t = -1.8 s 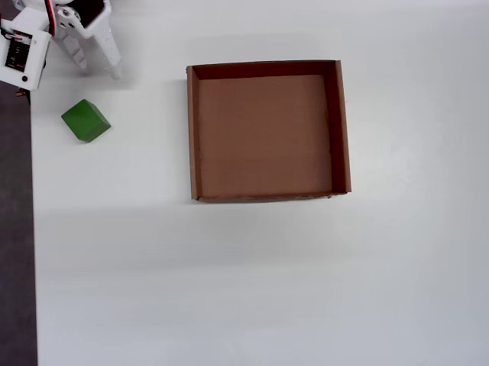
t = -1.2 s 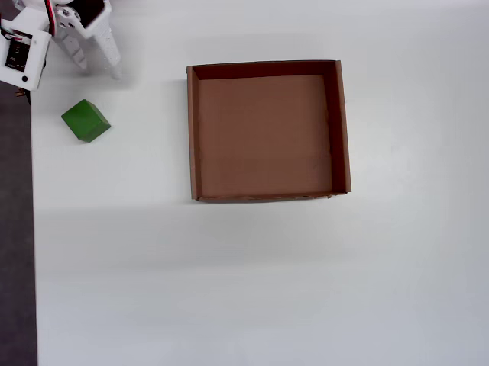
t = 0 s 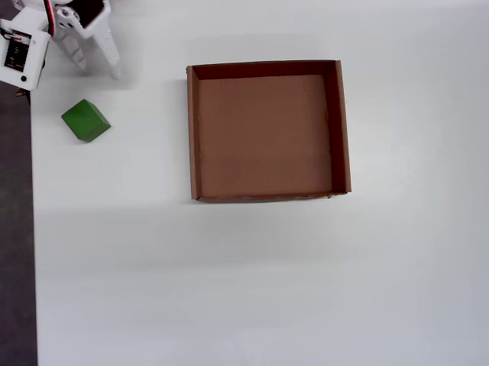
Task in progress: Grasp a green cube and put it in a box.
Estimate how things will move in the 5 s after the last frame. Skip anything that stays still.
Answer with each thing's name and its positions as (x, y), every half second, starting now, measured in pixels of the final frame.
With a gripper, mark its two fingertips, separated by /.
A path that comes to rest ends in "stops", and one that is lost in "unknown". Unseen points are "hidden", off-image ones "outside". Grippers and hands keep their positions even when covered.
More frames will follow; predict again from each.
white gripper: (118, 78)/(84, 69) (117, 78)/(83, 69) (118, 74)/(81, 67) (97, 80)/(47, 74) (98, 87)/(39, 90) (104, 97)/(41, 113) (89, 110)/(30, 135) (101, 112)/(45, 143) (112, 115)/(58, 145) (121, 109)/(68, 137) (118, 106)/(70, 132)

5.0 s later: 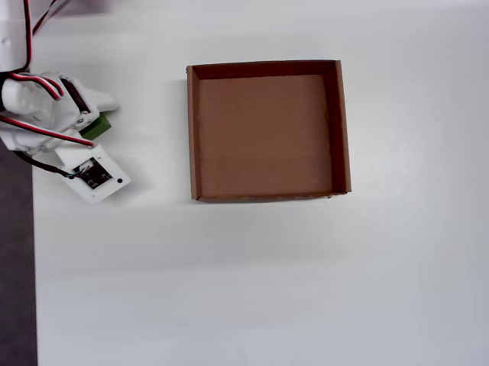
green cube: (86, 120) (86, 121) (90, 112) hidden (201, 98) hidden hidden hidden hidden hidden hidden
white gripper: (118, 106)/(70, 132) (106, 112)/(72, 132) (111, 101)/(76, 122) (152, 71)/(118, 93) (200, 75)/(166, 97) (224, 90)/(192, 112) (234, 94)/(203, 116) (244, 99)/(214, 120) (250, 99)/(219, 122) (253, 97)/(219, 122) (252, 103)/(213, 129)

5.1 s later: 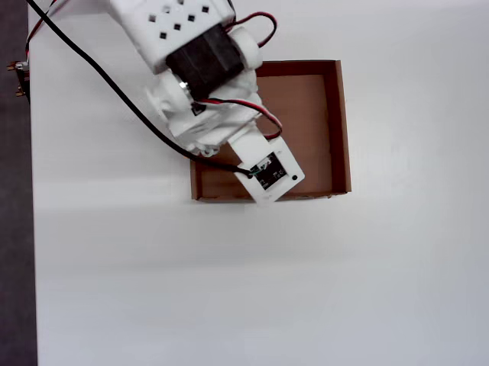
white gripper: (251, 106)/(210, 132) (155, 89)/(110, 91) (114, 66)/(81, 57) (116, 79)/(82, 69) stops

